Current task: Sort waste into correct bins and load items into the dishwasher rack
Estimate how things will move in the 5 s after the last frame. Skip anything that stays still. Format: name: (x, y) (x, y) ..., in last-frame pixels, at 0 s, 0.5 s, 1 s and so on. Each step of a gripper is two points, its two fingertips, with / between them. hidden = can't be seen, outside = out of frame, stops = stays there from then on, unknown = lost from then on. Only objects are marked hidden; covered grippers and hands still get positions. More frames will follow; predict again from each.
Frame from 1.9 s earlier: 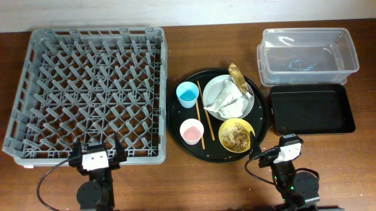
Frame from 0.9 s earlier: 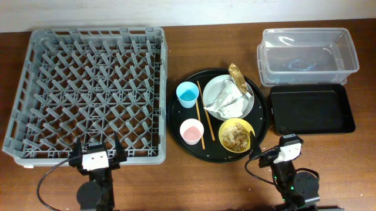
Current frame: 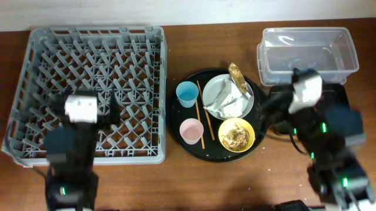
crumpled white napkin: (228, 100) (228, 100) (228, 101) (260, 72) (288, 58) (289, 62) stops
gold wrapper: (239, 80) hidden hidden hidden (237, 82) (238, 84) (250, 88) (293, 59) (293, 55) stops
yellow bowl: (236, 135) (236, 135) (236, 135) (236, 135) (236, 135) (236, 135) (236, 135) (236, 135) (236, 135) (240, 136) (276, 94)
food scraps: (236, 137) (236, 137) (236, 137) (236, 137) (236, 137) (236, 137) (236, 137) (236, 137) (236, 137) (239, 138) (279, 98)
robot's left gripper: (72, 89)/(111, 91) (94, 80)/(125, 84) (95, 83)/(126, 87) stops
robot's right gripper: (254, 83)/(291, 70) (208, 79)/(229, 87) (227, 83)/(247, 90) (230, 99)/(230, 99) (293, 38)/(309, 49) (229, 83)/(245, 78) (237, 89)/(237, 89) (283, 44)/(307, 51) (225, 103)/(240, 104) (222, 138)/(223, 138) (253, 90)/(253, 90)

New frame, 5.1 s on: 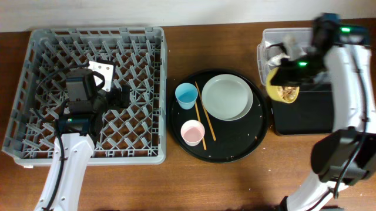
yellow bowl: (283, 86) (295, 87) (307, 89) (261, 102) (237, 135) stops
food scraps: (287, 90) (296, 103) (305, 115) stops
pink cup: (193, 133) (193, 133) (193, 133) (193, 133) (193, 133) (192, 133) (190, 133) (200, 70) (180, 69) (160, 68) (137, 62)
robot's left gripper: (95, 83)/(126, 87) (95, 83)/(126, 87) (95, 83)/(126, 87) (95, 83)/(126, 87) (95, 83)/(126, 87) (101, 86)/(131, 91) (128, 73)/(152, 79) (163, 76)/(163, 84) (174, 80)/(173, 86) (175, 82)/(174, 87) (119, 62)/(123, 55)
robot's right gripper: (270, 83)/(271, 83) (302, 96)/(302, 96) (313, 86)/(313, 86) (262, 97)/(262, 97) (223, 138)/(233, 137) (198, 122)/(211, 120) (200, 130)/(200, 130) (214, 68)/(214, 68) (184, 81)/(184, 81) (179, 74)/(185, 69) (209, 70)/(230, 71)

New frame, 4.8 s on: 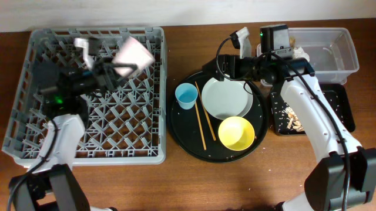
pink cup: (133, 57) (143, 70) (142, 119) (147, 127) stops
blue cup: (186, 96) (186, 96) (186, 96) (186, 96) (186, 96) (186, 96) (187, 72) (166, 53) (164, 59) (149, 80) (143, 93)
robot's left gripper: (138, 63)/(139, 69) (129, 82)/(148, 82) (131, 122)/(150, 124) (130, 127)/(157, 130) (128, 77)/(153, 73) (128, 75)/(153, 71) (143, 71)/(165, 67) (164, 59)/(165, 61) (165, 57)/(164, 60) (130, 86)/(146, 88) (136, 85)/(152, 88)
robot's right gripper: (203, 68)/(220, 69) (213, 72)/(235, 74) (215, 76)/(238, 79) (215, 77)/(238, 80) (198, 86)/(205, 86) (199, 82)/(213, 84) (199, 71)/(199, 71) (179, 53)/(179, 53) (176, 60)/(177, 59) (211, 64)/(232, 69) (213, 65)/(234, 70)

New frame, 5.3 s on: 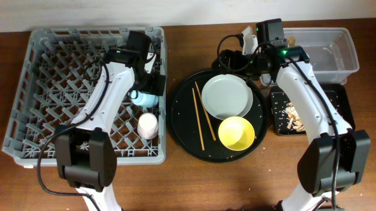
yellow bowl: (236, 134) (236, 134) (236, 134) (236, 134) (239, 135) (221, 121) (189, 97) (157, 73) (145, 63) stops
pale grey plate: (227, 97) (227, 97) (227, 97) (227, 97) (227, 97) (227, 97) (227, 97) (227, 97) (227, 97) (230, 99) (234, 107)
robot's left gripper: (134, 87)/(160, 91) (143, 94)/(148, 94) (147, 76)/(165, 75) (222, 111)/(236, 119) (223, 125)/(226, 127) (204, 67)/(204, 67) (127, 39)/(127, 39) (169, 57)/(187, 64) (204, 77)/(216, 86) (207, 90)/(209, 92) (216, 91)/(216, 91)
robot's right gripper: (213, 65)/(235, 70) (220, 68)/(229, 70) (225, 72)/(239, 75) (313, 60)/(338, 80) stops

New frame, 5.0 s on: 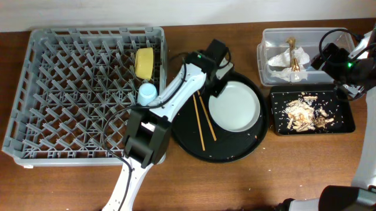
pale grey plate: (234, 107) (160, 41) (116, 38) hidden (136, 49) stops
wooden chopstick: (206, 111) (206, 111) (206, 111) (206, 111) (206, 111) (206, 111) (182, 73) (125, 107) (127, 108) (130, 109) (132, 110)
wooden chopstick: (198, 120) (198, 120) (198, 120) (198, 120) (198, 120) (198, 120) (207, 111) (207, 111) (207, 110) (207, 109) (182, 93)
robot's left gripper: (216, 91)/(216, 91) (79, 23)/(79, 23) (87, 25)/(87, 25) (125, 26)/(125, 26) (164, 60)/(177, 64) (202, 111)/(211, 113) (192, 70)/(192, 70) (126, 104)/(126, 104) (149, 68)/(168, 72) (204, 114)/(209, 117) (201, 77)/(201, 77)

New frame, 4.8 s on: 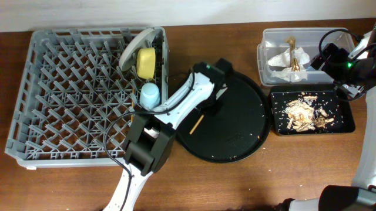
wooden chopstick: (207, 109) (144, 68) (115, 101) (109, 104) stops
robot's left gripper: (206, 114)/(206, 114) (148, 64)/(148, 64) (112, 100)/(120, 99) (99, 69)/(127, 63) (87, 61)/(123, 52) (88, 61)/(124, 53) (88, 61)/(124, 53) (88, 61)/(123, 53) (55, 78)/(92, 65) (81, 136)/(114, 131) (83, 138)/(117, 134)
robot's right gripper: (313, 60)/(338, 80) (313, 60)/(338, 80) (312, 61)/(338, 80) (312, 61)/(338, 80) (318, 63)/(345, 82) (281, 97)/(317, 97) (261, 128)/(290, 126) stops

